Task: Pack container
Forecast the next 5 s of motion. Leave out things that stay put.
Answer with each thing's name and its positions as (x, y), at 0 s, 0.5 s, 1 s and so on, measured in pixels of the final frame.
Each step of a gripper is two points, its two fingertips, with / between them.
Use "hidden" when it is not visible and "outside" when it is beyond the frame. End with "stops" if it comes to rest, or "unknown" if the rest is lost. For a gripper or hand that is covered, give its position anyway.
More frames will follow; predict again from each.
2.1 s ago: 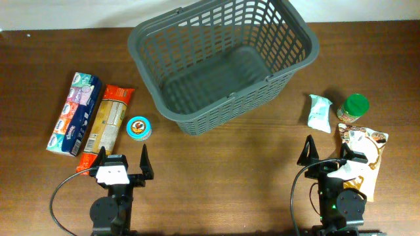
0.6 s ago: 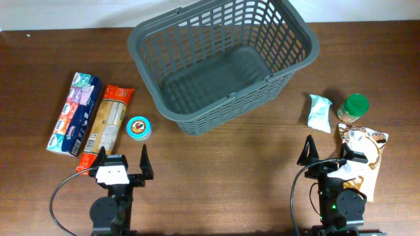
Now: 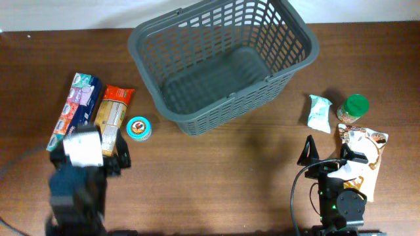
grey plastic basket: (224, 65) (224, 65) (224, 65) (224, 65) (224, 65) (224, 65) (224, 65) (224, 65) (226, 63) (232, 59) (235, 58)
robot's left gripper: (74, 136)/(118, 131) (117, 90)/(151, 101) (179, 72)/(179, 72) (189, 72)/(189, 72) (180, 69)/(180, 69) (165, 58)/(165, 58) (169, 119)/(169, 119) (201, 141)/(201, 141) (190, 119)/(190, 119) (167, 102)/(167, 102) (155, 97)/(155, 97)
robot's right gripper: (310, 137)/(342, 143) (310, 137)/(342, 143) (310, 137)/(342, 143) (301, 135)/(327, 136) (285, 59)/(309, 48) (284, 25)/(284, 25) (284, 39)/(284, 39) (289, 49)/(289, 49) (294, 62)/(294, 62) (287, 76)/(287, 76) (288, 66)/(288, 66)

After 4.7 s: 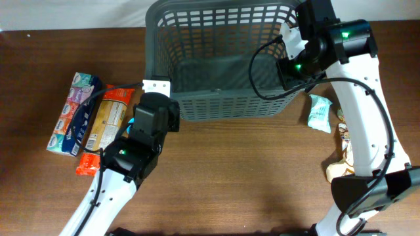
blue tissue multipack: (74, 114) (74, 114) (74, 114) (74, 114) (74, 114) (74, 114) (74, 114) (74, 114) (67, 98) (114, 47) (235, 16)
robot's left gripper: (163, 98)/(163, 98) (140, 95)/(140, 95) (133, 129)/(133, 129) (113, 155)/(114, 155) (62, 121)/(69, 119) (37, 107)/(59, 104) (59, 105)/(89, 109) (73, 109)/(89, 112) (72, 107)/(84, 108) (79, 11)/(94, 20) (228, 20)/(233, 34)
robot's right gripper: (286, 79)/(286, 79) (297, 66)/(297, 66) (344, 139)/(344, 139) (302, 189)/(334, 182) (294, 192)/(330, 182) (293, 189)/(329, 179) (293, 189)/(329, 179) (293, 189)/(329, 179) (293, 189)/(329, 179) (293, 186)/(328, 176) (294, 192)/(329, 182)

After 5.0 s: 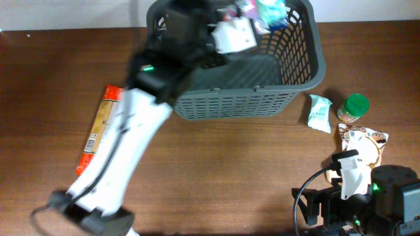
blue tissue multipack: (235, 16) (219, 29) (222, 51) (222, 56) (222, 61) (222, 65) stops
orange spaghetti packet: (106, 130) (106, 130) (106, 130) (106, 130) (106, 130) (106, 130) (106, 130) (106, 131) (105, 128) (126, 105) (190, 56)
robot's left gripper: (228, 20)/(233, 34) (225, 25)/(227, 37) (224, 22)/(231, 46) (107, 11)/(150, 45) (35, 87)/(80, 90) (84, 104)/(116, 106) (95, 112)/(123, 114) (108, 113)/(124, 115) (109, 112)/(116, 113) (83, 65)/(90, 66) (200, 6)/(205, 13)

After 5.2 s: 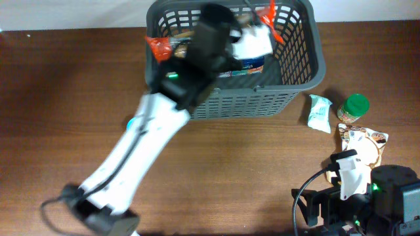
orange spaghetti packet: (215, 37) (216, 44) (217, 50) (218, 59) (224, 75) (226, 81) stops
robot's left gripper: (239, 27)/(241, 33) (254, 53)/(254, 59) (236, 40)/(237, 46) (237, 42)/(239, 54) (226, 1)/(242, 40) (57, 51)/(112, 73) (79, 93)/(122, 104) (89, 117)/(130, 128) (95, 115)/(135, 128) (98, 114)/(138, 128) (99, 114)/(138, 128)
robot's right gripper: (294, 192)/(329, 181) (294, 195)/(329, 184) (294, 195)/(329, 184) (294, 195)/(329, 184) (293, 189)/(329, 177) (292, 180)/(328, 168) (291, 169)/(327, 159) (313, 164)/(355, 165) (357, 151)/(397, 173) (362, 146)/(388, 172) (343, 155)/(364, 180)

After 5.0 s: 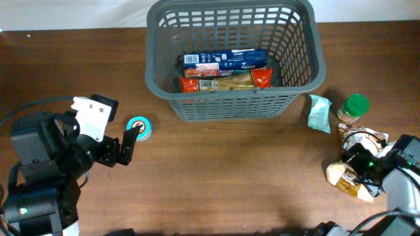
cream and brown food pouch: (358, 162) (355, 154) (353, 151) (350, 144) (365, 58) (250, 33) (204, 59) (204, 63) (204, 75) (212, 91) (214, 94)
robot's right gripper: (343, 155)/(364, 180) (344, 157)/(360, 169) (352, 161)/(353, 162) (352, 166)/(353, 167) (382, 83)/(383, 84) (255, 36)/(256, 35) (223, 63)/(223, 62) (220, 66)/(220, 66) (212, 80)/(224, 59) (226, 64)/(251, 29) (281, 57)/(324, 36)

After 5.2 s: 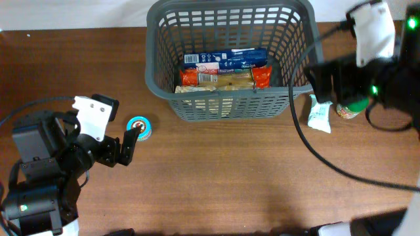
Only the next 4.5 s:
small round blue can: (139, 128) (139, 128) (139, 128) (139, 128) (139, 128) (139, 128) (139, 128) (138, 128) (129, 116) (119, 100)
robot's left gripper: (100, 114)/(139, 128) (102, 119)/(140, 134) (110, 126)/(144, 139) (118, 127)/(147, 136) (119, 122)/(146, 130) (125, 122)/(152, 132) (127, 125)/(154, 135) (132, 126)/(149, 132) (132, 126)/(149, 132) (107, 94)/(129, 102)
robot's right gripper: (306, 71)/(353, 54) (324, 129)/(369, 123) (318, 140)/(359, 136) (318, 139)/(359, 135) (318, 139)/(359, 135) (318, 139)/(359, 135) (318, 139)/(359, 135) (318, 138)/(359, 135) (318, 138)/(358, 135) (320, 137)/(361, 133)

